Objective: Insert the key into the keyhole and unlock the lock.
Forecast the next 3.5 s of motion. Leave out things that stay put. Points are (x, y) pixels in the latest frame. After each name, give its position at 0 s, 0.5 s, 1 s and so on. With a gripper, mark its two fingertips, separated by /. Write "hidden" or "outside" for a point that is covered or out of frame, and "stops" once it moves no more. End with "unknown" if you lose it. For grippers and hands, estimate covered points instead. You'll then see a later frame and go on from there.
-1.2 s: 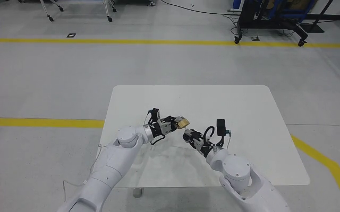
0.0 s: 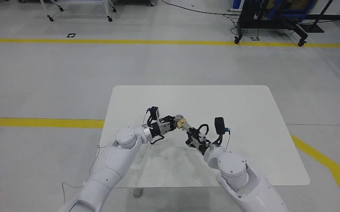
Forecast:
brass padlock: (181, 122) (179, 116) (180, 115) (181, 115) (183, 116) (183, 124) (189, 137) (191, 143)
small silver key: (184, 128) (182, 123) (182, 122) (184, 123) (186, 123) (181, 131) (189, 144) (193, 151)
robot's left gripper: (184, 117)/(184, 117) (181, 109)/(181, 109) (184, 110)/(184, 110) (185, 112)/(185, 111) (186, 113)/(186, 112) (187, 114)/(187, 114) (192, 132)/(192, 132) (190, 137)/(198, 121)
robot's right gripper: (183, 122)/(190, 140) (188, 118)/(182, 142) (181, 122)/(178, 129) (182, 121)/(180, 127) (185, 120)/(185, 120) (208, 112)/(197, 133) (247, 109)/(223, 132) (247, 109)/(223, 132)

